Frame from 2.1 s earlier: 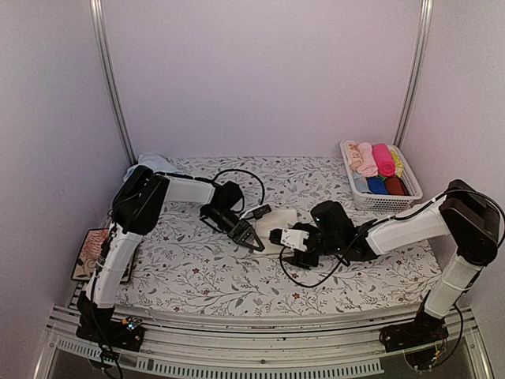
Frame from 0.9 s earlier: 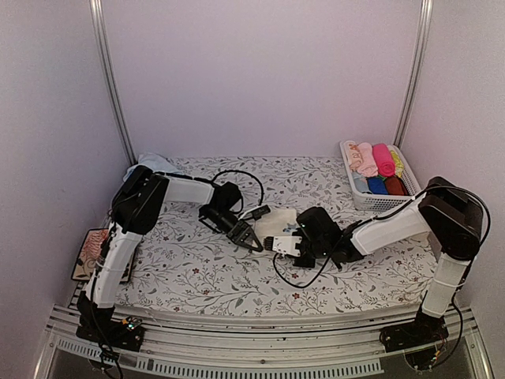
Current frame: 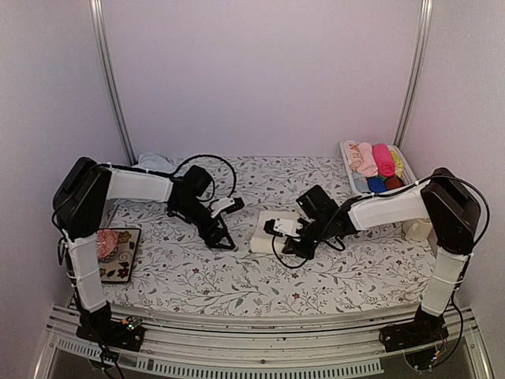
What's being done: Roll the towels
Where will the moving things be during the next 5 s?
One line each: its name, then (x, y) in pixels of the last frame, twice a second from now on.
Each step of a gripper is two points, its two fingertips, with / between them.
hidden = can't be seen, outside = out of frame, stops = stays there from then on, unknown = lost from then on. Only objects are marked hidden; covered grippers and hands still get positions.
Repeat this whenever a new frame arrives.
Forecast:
robot's left gripper: (226, 231)/(233, 247) (237, 224)/(239, 254) (256, 229)/(254, 252) (259, 236)/(255, 256) (261, 242)/(260, 248) (266, 248)/(265, 253) (272, 249)/(272, 255) (272, 249)/(272, 254) (271, 249)/(272, 253) (265, 241)/(267, 255) (236, 222)/(241, 247)
robot's right gripper: (284, 252)/(285, 249) (281, 249)/(281, 248) (279, 249)/(280, 248) (279, 250)/(280, 248) (279, 251)/(280, 248) (299, 247)/(305, 231) (301, 267)/(303, 243) (287, 264)/(289, 240) (285, 257)/(286, 244) (282, 253)/(282, 249) (283, 256)/(284, 253)

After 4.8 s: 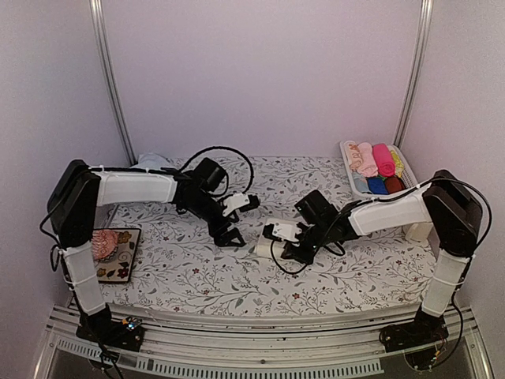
cream towel: (279, 239) (279, 239) (279, 239) (280, 240) (281, 240) (285, 243) (289, 246) (287, 246) (286, 246) (284, 247) (283, 249)
robot's left gripper: (238, 223)/(244, 246) (249, 231)/(249, 261) (261, 235)/(259, 258) (266, 240)/(264, 256) (266, 248)/(265, 250) (271, 252)/(271, 255) (274, 250)/(274, 254) (274, 250)/(275, 254) (274, 252)/(275, 255) (266, 247)/(268, 257) (240, 224)/(244, 247)
robot's right gripper: (283, 257)/(284, 253) (281, 252)/(282, 250) (282, 250)/(283, 249) (282, 252)/(283, 251) (282, 254)/(284, 252) (298, 250)/(306, 237) (307, 262)/(313, 240) (293, 268)/(296, 245) (289, 260)/(290, 245) (288, 258)/(288, 251) (287, 257)/(289, 252)

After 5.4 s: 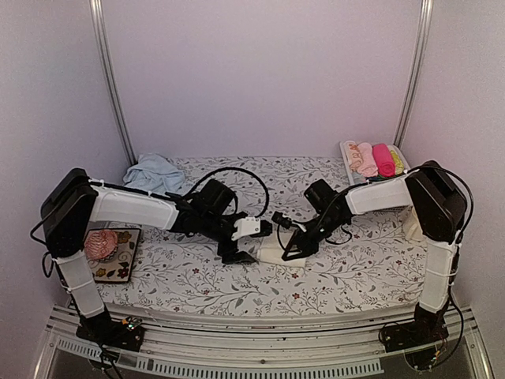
cream towel: (282, 251) (281, 254) (281, 255) (283, 255) (287, 254) (291, 249) (296, 245) (301, 239) (302, 232) (300, 228) (298, 226)
robot's left gripper: (255, 234)/(254, 262) (270, 238)/(266, 262) (270, 254)/(266, 270) (272, 257)/(271, 260) (276, 258)/(275, 260) (279, 253)/(279, 255) (286, 250)/(287, 251) (293, 242)/(295, 242) (293, 237)/(294, 236) (293, 232)/(294, 230) (291, 229)/(292, 228)
robot's right gripper: (283, 259)/(284, 256) (282, 260)/(283, 259) (282, 259)/(283, 259) (283, 259)/(286, 257) (302, 253)/(307, 241) (309, 248)/(319, 233) (315, 225)/(336, 216) (315, 229)/(336, 234) (311, 232)/(328, 245) (303, 225)/(316, 240) (297, 218)/(308, 233)

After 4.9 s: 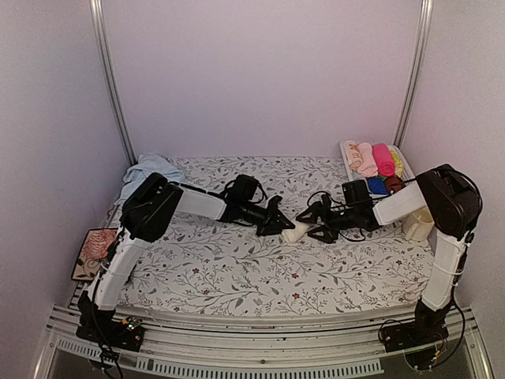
cream towel: (298, 227) (298, 226) (298, 225) (297, 223) (296, 221) (305, 202) (321, 169) (349, 161) (358, 169) (362, 176) (363, 179)
robot's left gripper: (291, 229)/(292, 228) (291, 229)/(292, 228) (290, 229)/(292, 227) (290, 228)/(292, 225) (289, 228)/(292, 223) (267, 222)/(274, 212) (250, 215)/(259, 207) (244, 218)/(254, 212) (231, 235)/(241, 229) stops
robot's right gripper: (297, 219)/(309, 234) (295, 219)/(305, 232) (294, 219)/(303, 230) (293, 217)/(301, 227) (295, 220)/(298, 224) (298, 217)/(301, 219) (322, 168)/(324, 169) (352, 158)/(355, 159) (357, 171)/(360, 172) (362, 181)/(365, 182) (362, 182)/(368, 184)

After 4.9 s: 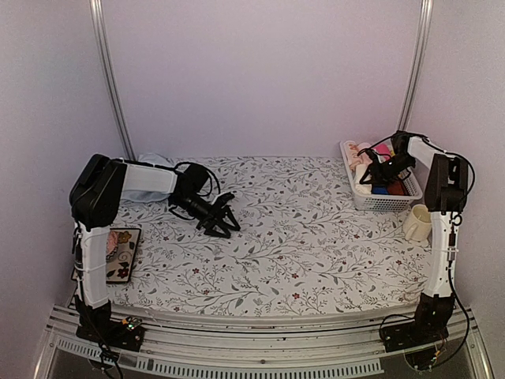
robot's left gripper: (230, 236)/(239, 229) (231, 235)/(240, 228) (231, 236)/(240, 229) (230, 238)/(239, 231) (230, 238)/(239, 231) (230, 239)/(239, 232) (230, 239)/(239, 232) (230, 239)/(239, 232) (230, 239)/(240, 232) (234, 223)/(245, 215) (196, 175)/(216, 166)
robot's right gripper: (362, 183)/(367, 185) (361, 180)/(368, 184) (360, 178)/(365, 181) (359, 176)/(362, 178) (355, 178)/(358, 180) (354, 177)/(362, 181) (357, 165)/(365, 169) (352, 170)/(359, 172) (349, 170)/(360, 172) (355, 174)/(370, 176) (370, 151)/(394, 151)

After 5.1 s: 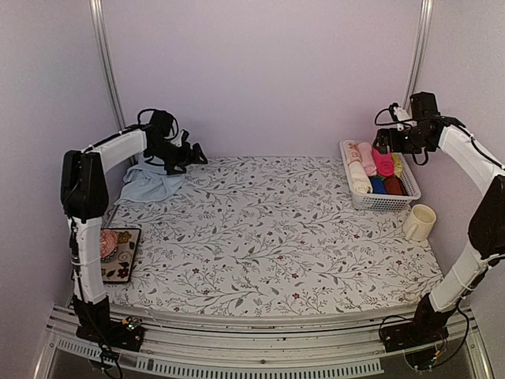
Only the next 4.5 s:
light blue towel: (151, 178) (151, 182) (151, 184) (161, 189) (238, 220) stops
robot's left gripper: (187, 171)/(207, 162) (156, 178)/(176, 169) (167, 188)/(171, 186) (201, 188)/(201, 188) (285, 220)/(299, 228) (194, 169)/(216, 166) (166, 195)/(186, 189) (167, 197)/(180, 193) (172, 191)/(177, 189) (176, 191)/(176, 191)
robot's right gripper: (373, 146)/(398, 146) (367, 149)/(390, 154) (363, 147)/(386, 151) (349, 148)/(369, 150) (336, 150)/(355, 150) (303, 206)/(319, 199) (302, 224)/(319, 221) (301, 230)/(318, 228) (301, 244)/(315, 241) (308, 241)/(308, 241)

